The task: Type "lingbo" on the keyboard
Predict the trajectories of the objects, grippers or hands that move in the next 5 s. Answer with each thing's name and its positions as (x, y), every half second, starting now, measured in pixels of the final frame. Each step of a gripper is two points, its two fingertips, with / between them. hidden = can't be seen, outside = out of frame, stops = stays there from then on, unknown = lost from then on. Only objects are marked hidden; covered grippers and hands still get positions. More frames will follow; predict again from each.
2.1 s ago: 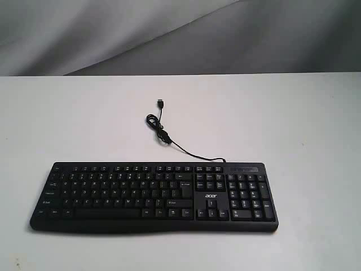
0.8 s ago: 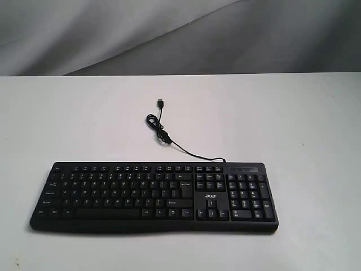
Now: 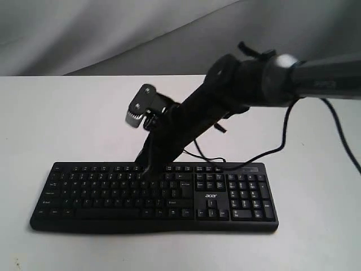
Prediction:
robot's right gripper: (140, 163)/(140, 163) (141, 176)/(141, 176) (139, 190)/(139, 190) (141, 191)/(141, 191) (136, 184)/(136, 184) (129, 179)/(129, 179) (131, 183)/(131, 183) (131, 181)/(131, 181) (113, 190)/(113, 190) (114, 199)/(114, 199) (113, 197)/(113, 197)

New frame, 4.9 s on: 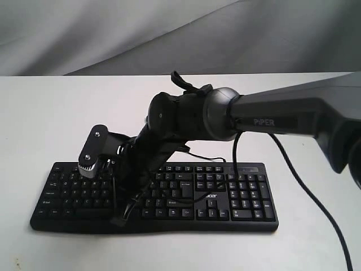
robot's right gripper: (113, 197)/(113, 197) (114, 198)/(114, 198) (106, 187)/(106, 187) (97, 189)/(97, 189) (98, 188)/(98, 188) (100, 190)/(100, 190) (99, 190)/(99, 190) (103, 195)/(103, 195) (103, 198)/(103, 198) (103, 199)/(103, 199) (125, 176)/(125, 176)

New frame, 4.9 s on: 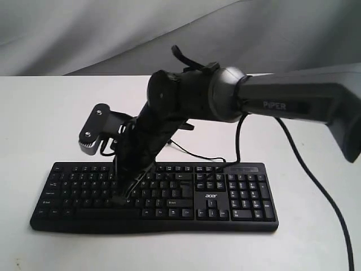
robot's right gripper: (119, 177)/(119, 177) (137, 177)/(137, 177) (139, 178)/(139, 178) (139, 180)/(139, 180) (139, 181)/(139, 181) (135, 150)/(135, 150) outside outside outside outside outside

